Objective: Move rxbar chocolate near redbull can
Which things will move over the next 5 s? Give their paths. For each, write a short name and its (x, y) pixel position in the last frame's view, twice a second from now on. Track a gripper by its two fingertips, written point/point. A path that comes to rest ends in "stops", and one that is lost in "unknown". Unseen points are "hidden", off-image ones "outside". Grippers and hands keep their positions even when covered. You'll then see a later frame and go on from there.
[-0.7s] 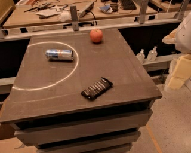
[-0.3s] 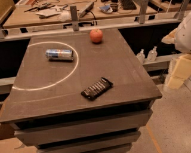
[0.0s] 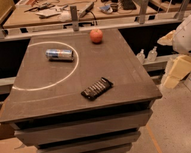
black rxbar chocolate bar: (97, 89) (97, 89) (97, 89) (97, 89) (97, 89) (97, 89) (97, 89) (97, 88) (95, 85) (95, 81) (98, 76)
robot gripper: (158, 42)/(161, 90) (141, 46)/(150, 92) (133, 47)/(144, 92) (124, 48)/(138, 91) (109, 52)/(128, 91) (101, 56)/(121, 92) (95, 63)/(114, 94) (92, 71)/(107, 92) (95, 75)/(102, 85) (97, 76)/(99, 79) (98, 71)/(100, 74)

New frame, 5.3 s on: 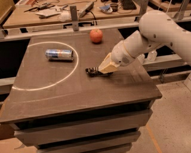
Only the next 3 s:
black rxbar chocolate bar: (99, 71) (99, 63) (93, 56) (88, 53) (86, 53) (87, 57) (87, 57)
robot gripper: (99, 68)/(100, 71) (97, 59)/(99, 62) (92, 51)/(93, 54) (85, 48)/(87, 51) (83, 47)/(85, 50) (87, 46)/(86, 54) (93, 45)/(90, 62)

